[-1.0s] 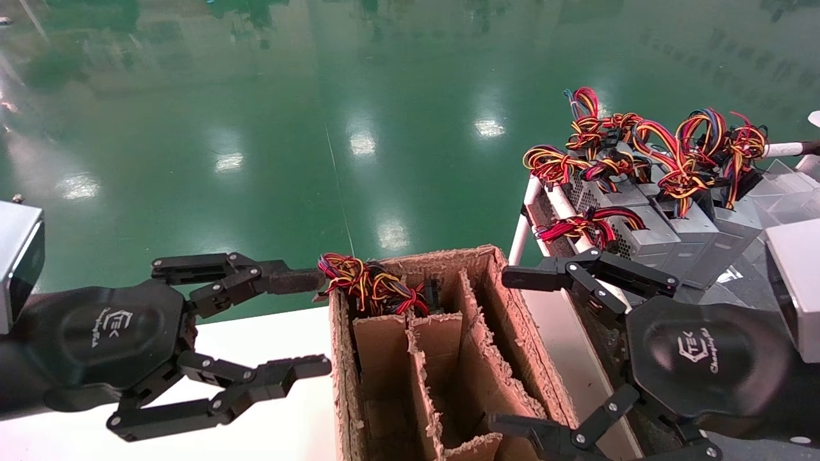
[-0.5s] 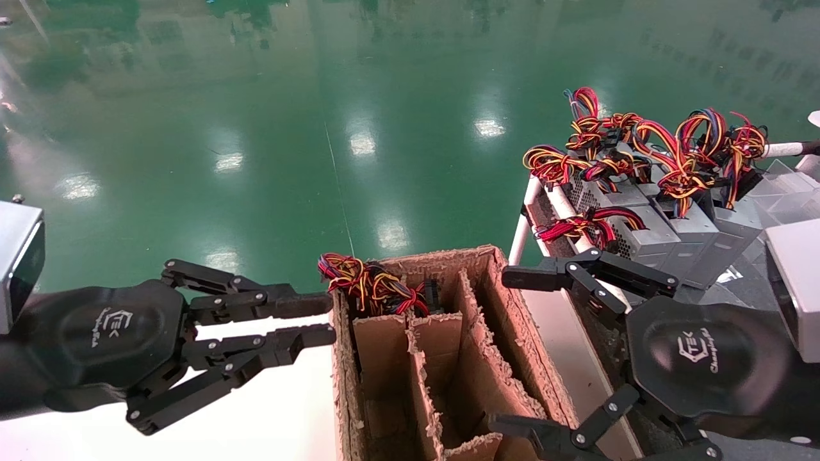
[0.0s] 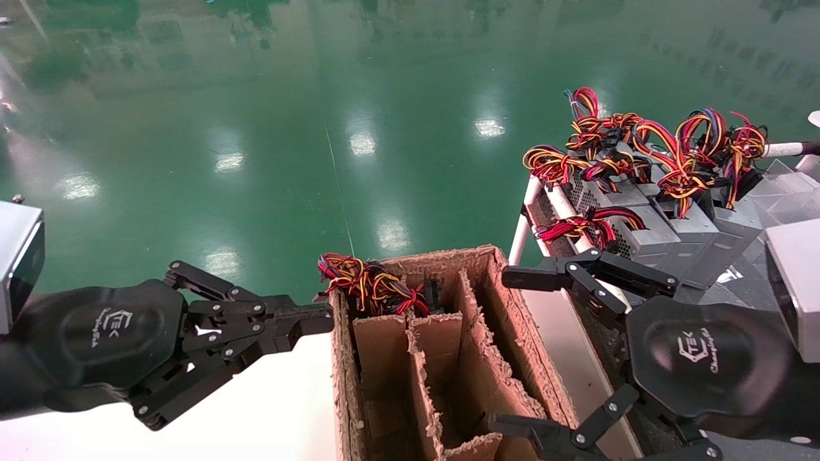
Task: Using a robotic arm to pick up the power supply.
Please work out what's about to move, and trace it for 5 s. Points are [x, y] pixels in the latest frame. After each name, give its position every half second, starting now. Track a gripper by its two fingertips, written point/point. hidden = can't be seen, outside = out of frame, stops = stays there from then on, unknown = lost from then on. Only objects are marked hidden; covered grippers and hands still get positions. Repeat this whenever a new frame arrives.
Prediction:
grey power supply with coloured cables: [427, 312] [427, 312] [427, 312] [427, 312] [427, 312] [427, 312] [424, 314] [444, 280] [478, 221] [513, 162] [626, 126]
robot's left gripper: [320, 277]/[320, 268] [320, 279]/[319, 266] [316, 300]/[315, 248] [302, 329]/[302, 227] [294, 341]/[295, 220] stops
robot's right gripper: [498, 425]/[502, 312] [489, 402]/[498, 305] [434, 342]/[456, 290] [393, 321]/[420, 285] [382, 319]/[408, 290] [383, 319]/[400, 299] [387, 313]/[393, 306] [393, 292]/[396, 288] [415, 229]/[418, 226] [510, 85]/[513, 83] outside

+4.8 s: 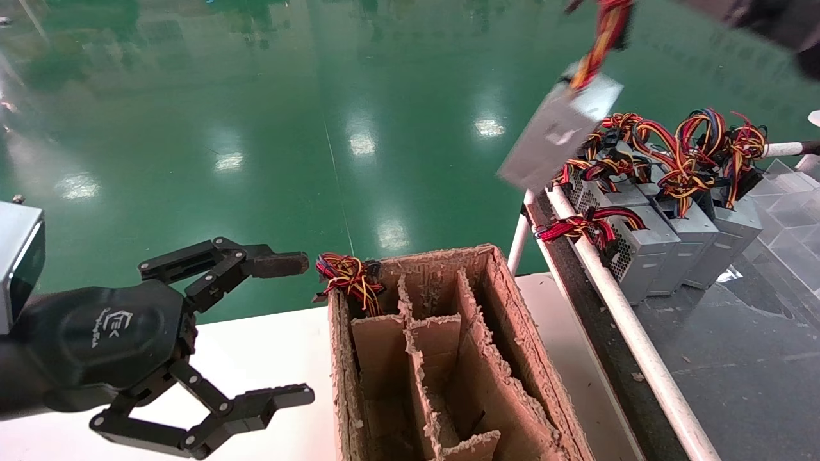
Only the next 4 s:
grey power supply with coloured cables: [565, 119] [717, 137] [745, 186] [759, 224] [739, 244] [701, 259] [687, 280] [682, 291] [682, 293]
robot's right gripper: outside outside outside outside [819, 125]/outside [769, 147]/[771, 147] [717, 167]/[719, 166] [706, 170]/[713, 169] [669, 181]/[686, 168]

